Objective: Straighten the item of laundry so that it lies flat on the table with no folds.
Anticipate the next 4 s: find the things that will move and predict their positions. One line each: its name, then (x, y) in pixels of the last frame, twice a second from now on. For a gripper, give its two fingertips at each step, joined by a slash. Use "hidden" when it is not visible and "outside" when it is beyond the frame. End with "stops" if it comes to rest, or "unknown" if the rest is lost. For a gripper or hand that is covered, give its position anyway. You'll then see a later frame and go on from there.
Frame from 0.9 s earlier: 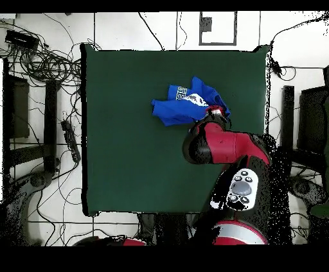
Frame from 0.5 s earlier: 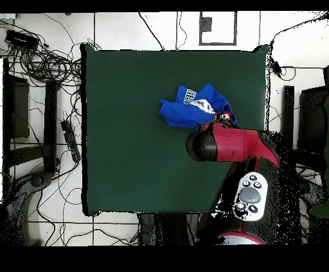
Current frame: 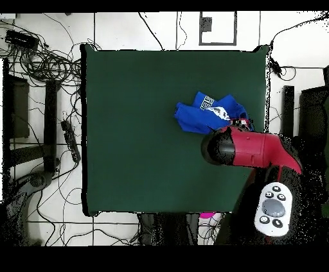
gripper: (249, 131)/(249, 131) (254, 132)/(254, 132) (248, 126)/(250, 136) (252, 124)/(252, 135) (249, 118)/(249, 130) (231, 113)/(232, 125) (225, 101)/(226, 112) (226, 74)/(227, 87) (214, 53)/(215, 66)

